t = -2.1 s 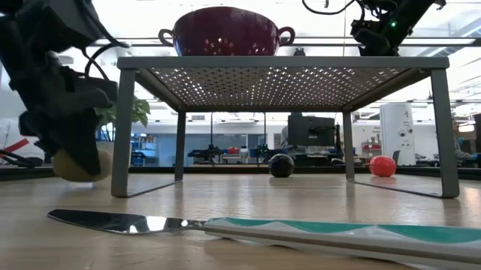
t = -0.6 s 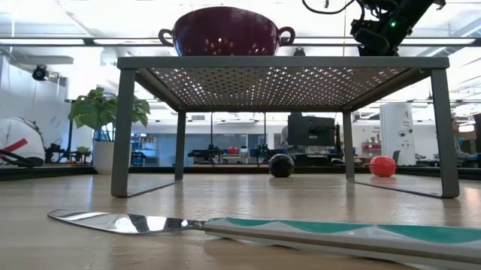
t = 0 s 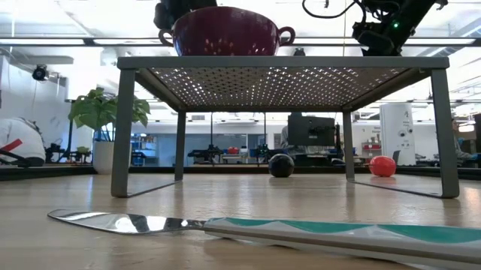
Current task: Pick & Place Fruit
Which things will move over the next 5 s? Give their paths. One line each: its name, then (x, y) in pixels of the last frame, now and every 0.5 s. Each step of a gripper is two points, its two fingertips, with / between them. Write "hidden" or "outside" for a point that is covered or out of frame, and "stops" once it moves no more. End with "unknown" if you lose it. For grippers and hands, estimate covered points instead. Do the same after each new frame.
robot's left gripper: (211, 39)/(222, 27) (211, 50)/(222, 38) (213, 41)/(222, 20) (204, 19)/outside outside (150, 5)/outside (155, 26)/(160, 3) (158, 29)/(162, 5) (158, 29)/(163, 4) (159, 27)/(164, 2) (160, 26)/outside
robot's right gripper: (357, 84)/(360, 85) (358, 84)/(360, 85) (357, 84)/(361, 85) (357, 85)/(361, 87) (362, 118)/(368, 118) (367, 142)/(381, 143) (374, 159)/(391, 158) (380, 171)/(394, 169) (385, 163)/(397, 162) (369, 119)/(379, 124) (357, 35)/(357, 52)

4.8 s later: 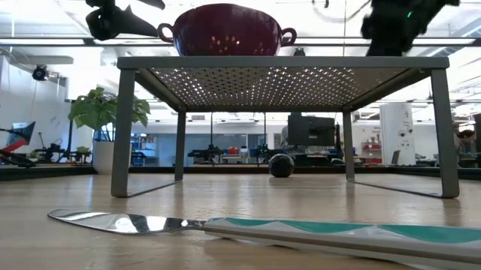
robot's left gripper: (160, 26)/outside (160, 26)/outside (163, 16)/outside outside outside outside outside outside outside outside outside
robot's right gripper: (362, 71)/(367, 83) outside/(352, 18) outside outside outside outside outside outside outside outside outside

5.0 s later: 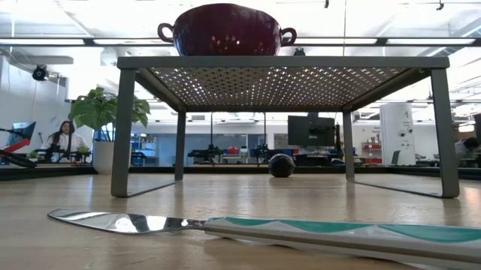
red fruit: hidden hidden hidden hidden (244, 3) (242, 14) hidden hidden hidden hidden hidden
robot's left gripper: outside outside outside outside outside (244, 20)/(251, 9) (247, 43)/(252, 36) (247, 39)/(254, 27) (224, 3)/outside outside outside
robot's right gripper: outside outside outside outside/(335, 14) (342, 5)/(342, 26) (341, 9)/(342, 28) (342, 9)/(343, 30) (343, 11)/(344, 30) (344, 13)/(344, 30) (342, 15)/(342, 29) (322, 38)/(327, 50)

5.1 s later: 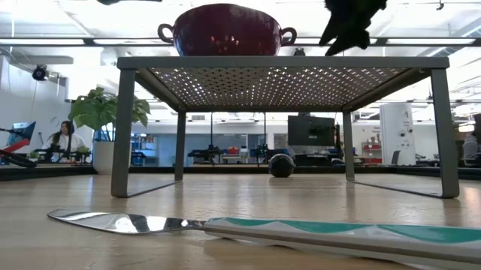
robot's left gripper: outside (151, 4)/outside outside outside outside outside outside outside outside outside outside
robot's right gripper: (320, 46)/(326, 57) (304, 95)/(314, 104) (288, 119)/(302, 127) (279, 135)/(292, 140) (274, 136)/(288, 140) (277, 164)/(290, 164) (280, 176)/(292, 175) (283, 175)/(291, 174) (284, 174)/(291, 172) (288, 133)/(293, 134) (301, 47)/(303, 57)

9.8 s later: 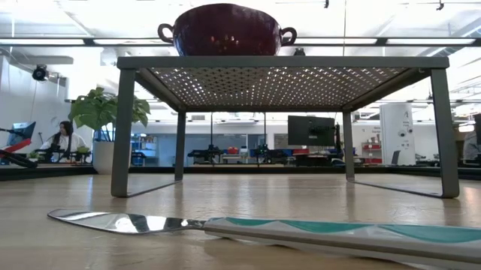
robot's left gripper: outside outside outside (232, 5)/outside (234, 16)/outside (234, 21)/outside outside outside outside outside outside
robot's right gripper: outside outside outside outside outside outside outside outside/(374, 10) (462, 24)/(444, 47) outside outside

